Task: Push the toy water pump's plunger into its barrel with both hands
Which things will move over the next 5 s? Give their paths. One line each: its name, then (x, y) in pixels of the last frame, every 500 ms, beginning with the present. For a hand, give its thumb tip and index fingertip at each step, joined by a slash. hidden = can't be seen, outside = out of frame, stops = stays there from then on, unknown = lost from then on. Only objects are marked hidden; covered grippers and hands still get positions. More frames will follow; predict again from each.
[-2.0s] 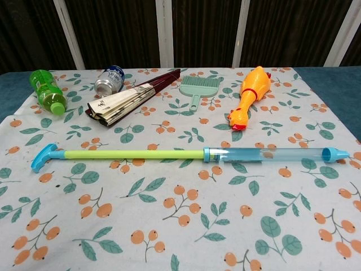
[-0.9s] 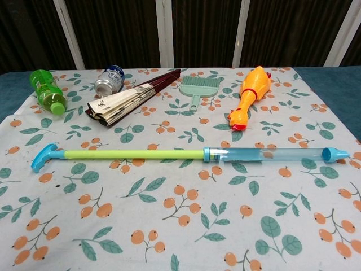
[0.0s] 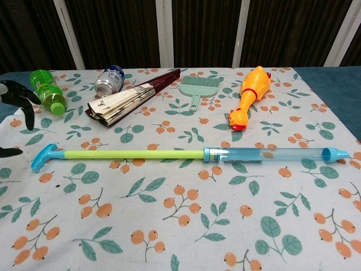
blue and green toy water pump: (192, 155) (192, 155) (192, 155) (192, 155) (191, 155) (192, 153) (193, 152) (192, 151) (189, 150) (185, 149) (183, 146)
left robot hand: (22, 151)/(30, 129) (59, 153)/(63, 139) (63, 155)/(65, 142) (66, 161)/(68, 148) (68, 160)/(66, 150) (67, 156)/(65, 146) (68, 155)/(66, 145) (66, 154)/(64, 143) (62, 152)/(61, 142) (58, 149)/(57, 138) (56, 144)/(55, 134)
right robot hand: outside outside outside outside outside outside outside (343, 150)/(320, 107) (328, 155)/(313, 123) (333, 160)/(322, 132) (322, 162)/(313, 140)

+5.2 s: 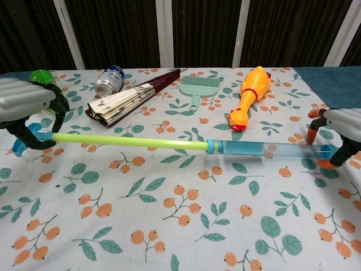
blue and green toy water pump: (183, 145) (180, 144) (181, 140) (182, 136) (182, 137) (178, 141) (175, 143) (177, 147) (183, 160) (183, 171) (183, 172)
left robot hand: (56, 143)/(55, 133) (52, 143)/(51, 132) (55, 140)/(54, 130) (65, 140)/(64, 130) (78, 143)/(77, 132) (89, 148)/(88, 137) (95, 151)/(94, 140) (98, 153)/(97, 140) (93, 163)/(104, 133) (60, 159)/(82, 104) outside
right robot hand: (317, 163)/(310, 143) (318, 160)/(315, 145) (317, 153)/(315, 139) (310, 147)/(308, 132) (297, 145)/(296, 130) (277, 149)/(276, 132) (262, 152)/(260, 135) (258, 157)/(257, 140) (267, 161)/(256, 125) (316, 154)/(294, 97) outside

